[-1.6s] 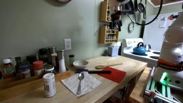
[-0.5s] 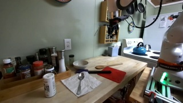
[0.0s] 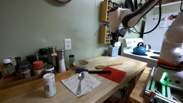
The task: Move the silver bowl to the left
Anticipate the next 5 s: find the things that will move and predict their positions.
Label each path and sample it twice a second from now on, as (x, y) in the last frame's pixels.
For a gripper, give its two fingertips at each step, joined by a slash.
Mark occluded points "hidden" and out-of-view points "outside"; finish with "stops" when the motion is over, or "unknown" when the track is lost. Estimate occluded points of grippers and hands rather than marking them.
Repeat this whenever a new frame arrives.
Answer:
gripper: (117, 41)/(114, 46) (113, 44)/(111, 50) (110, 45)/(109, 51) (109, 48)/(109, 54) (109, 48)/(109, 54) (109, 48)/(109, 54) (108, 48)/(108, 54) (108, 50)/(108, 56) (108, 51)/(108, 57) (107, 51)/(108, 56) (107, 53)/(107, 55)

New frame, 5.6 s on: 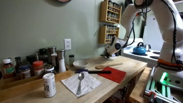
small silver bowl: (104, 55) (101, 54) (95, 51) (91, 49) (90, 51) (89, 52) (87, 54) (86, 57) (85, 58) (84, 60) (84, 60)
gripper: (105, 55)/(105, 55) (104, 54)/(104, 54) (97, 51)/(97, 52) (94, 49)/(95, 50) (95, 51)/(95, 52) (93, 52)/(93, 53) (90, 56)/(90, 56) (89, 57)/(89, 57) (86, 58)/(86, 58) (86, 60)/(86, 61) (86, 60)/(86, 61)

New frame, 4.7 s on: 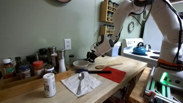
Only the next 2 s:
gripper: (86, 60)/(86, 61) (85, 59)/(86, 61) (84, 56)/(88, 62) (94, 54)/(99, 59) (107, 52)/(114, 55)

